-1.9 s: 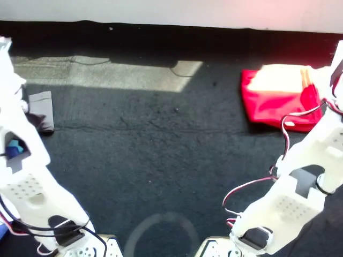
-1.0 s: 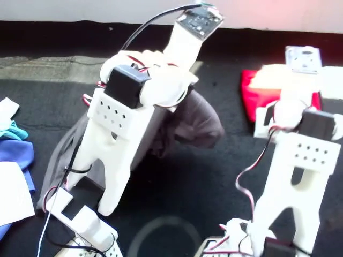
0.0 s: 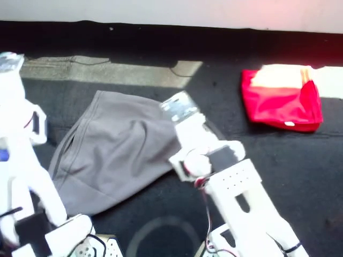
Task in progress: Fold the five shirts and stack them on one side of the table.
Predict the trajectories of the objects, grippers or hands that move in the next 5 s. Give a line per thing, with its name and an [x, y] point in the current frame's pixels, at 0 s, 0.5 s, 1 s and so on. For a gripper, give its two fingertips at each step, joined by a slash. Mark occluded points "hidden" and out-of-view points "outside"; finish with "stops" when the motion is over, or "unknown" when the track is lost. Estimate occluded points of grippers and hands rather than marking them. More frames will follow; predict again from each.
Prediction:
gray printed T-shirt: [129, 148] [129, 148] [129, 145] [140, 131] [144, 130] [147, 130] [149, 124] [150, 116] [148, 113] [146, 111] [145, 111]
left gripper: [39, 134]/[16, 138] [51, 169]/[31, 177] [81, 174]/[62, 178] [94, 175]/[75, 177] [99, 184]/[84, 183] [103, 193]/[93, 190] [92, 167]/[88, 165] [71, 133]/[67, 133] [63, 134]/[59, 134] [56, 134]/[52, 134] [54, 129]/[50, 130]
right gripper: [180, 160]/[197, 149] [176, 169]/[185, 163] [200, 109]/[205, 107] [207, 74]/[212, 73] [211, 76]/[221, 74] [214, 78]/[230, 75] [218, 95]/[235, 92] [167, 154]/[182, 146] [151, 135]/[165, 126] [138, 120]/[150, 112] [135, 123]/[144, 117]

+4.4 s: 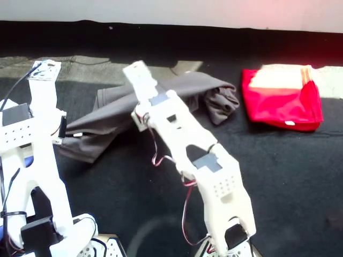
gray printed T-shirt: [146, 111] [145, 111] [144, 110] [144, 110] [144, 109] [145, 108] [144, 106] [141, 104] [145, 118] [151, 132] [153, 136]
left gripper: [57, 134]/[53, 135] [54, 130]/[50, 131] [52, 126]/[48, 127] [49, 122]/[45, 123] [50, 122]/[46, 123] [51, 122]/[47, 123] [51, 119]/[46, 120] [50, 113]/[44, 114] [60, 135]/[55, 136] [74, 159]/[70, 159] [77, 163]/[73, 163]
right gripper: [138, 119]/[151, 111] [136, 122]/[146, 116] [133, 126]/[140, 122] [130, 130]/[135, 127] [140, 111]/[144, 109] [150, 93]/[154, 91] [157, 75]/[162, 73] [160, 58]/[165, 56] [180, 103]/[185, 100] [191, 172]/[196, 169] [196, 178]/[203, 174]

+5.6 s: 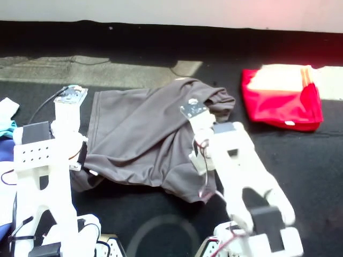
gray printed T-shirt: [153, 137] [153, 134] [153, 129] [152, 128] [152, 128] [152, 128] [152, 128] [152, 128] [154, 131] [155, 133] [155, 133]
left gripper: [77, 163]/[73, 163] [77, 163]/[73, 163] [75, 158]/[71, 158] [73, 153]/[69, 153] stops
right gripper: [200, 164]/[212, 160] [212, 149]/[216, 148] [226, 127]/[231, 126] [229, 127]/[235, 126] [223, 147]/[233, 145] [216, 157]/[228, 155] [215, 156]/[223, 155] [217, 156]/[223, 155] [218, 166]/[224, 165] [215, 175]/[223, 172] [209, 176]/[221, 171]

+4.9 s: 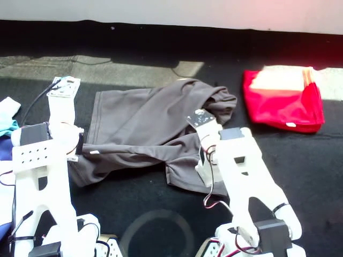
left gripper: [74, 151]/[70, 151] [74, 151]/[70, 151] [74, 151]/[70, 151] [75, 156]/[71, 156] [76, 160]/[72, 160] stops
right gripper: [208, 176]/[220, 171] [210, 176]/[222, 171] [212, 177]/[220, 174] [222, 167]/[228, 165] [225, 168]/[231, 167] [223, 173]/[229, 171] [224, 171]/[229, 170] [224, 171]/[229, 169] [225, 168]/[232, 166] [219, 170]/[230, 165] [206, 183]/[214, 179]

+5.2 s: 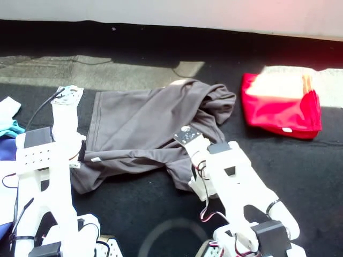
gray printed T-shirt: [155, 134] [154, 131] [154, 118] [159, 103] [162, 115] [163, 151] [166, 167] [168, 176] [171, 209] [170, 175] [168, 142]
left gripper: [76, 160]/[72, 160] [77, 161]/[73, 161] [77, 131]/[72, 131] [58, 96]/[52, 96] [31, 86]/[23, 87] [9, 106]/[3, 107] [2, 122]/[0, 124] [4, 124]/[0, 126] [2, 147]/[0, 149] [31, 113]/[28, 114] [59, 78]/[56, 79]
right gripper: [203, 187]/[208, 185] [227, 156]/[232, 155] [238, 108]/[243, 106] [258, 59]/[267, 57] [288, 51]/[303, 49] [316, 82]/[332, 79] [334, 108]/[342, 106] [336, 131]/[342, 130] [333, 190]/[342, 188] [302, 139]/[310, 137] [270, 88]/[277, 86]

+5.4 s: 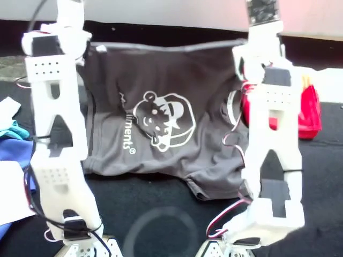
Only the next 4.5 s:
gray printed T-shirt: [166, 115] [166, 131] [168, 135] [169, 141] [171, 142] [173, 144] stops
left gripper: [82, 50]/[78, 50] [89, 86]/[85, 86] [90, 115]/[86, 114] [88, 133]/[83, 132] [89, 148]/[84, 147] [89, 160]/[85, 158] [89, 160]/[84, 158] [95, 158]/[80, 152] [88, 121]/[72, 117] [109, 127]/[96, 123]
right gripper: [245, 47]/[250, 46] [218, 88]/[223, 87] [221, 111]/[226, 110] [229, 143]/[233, 141] [233, 164]/[237, 162] [234, 182]/[240, 180] [228, 186]/[234, 184] [228, 185]/[243, 180] [242, 134]/[263, 127] [225, 121]/[241, 118]

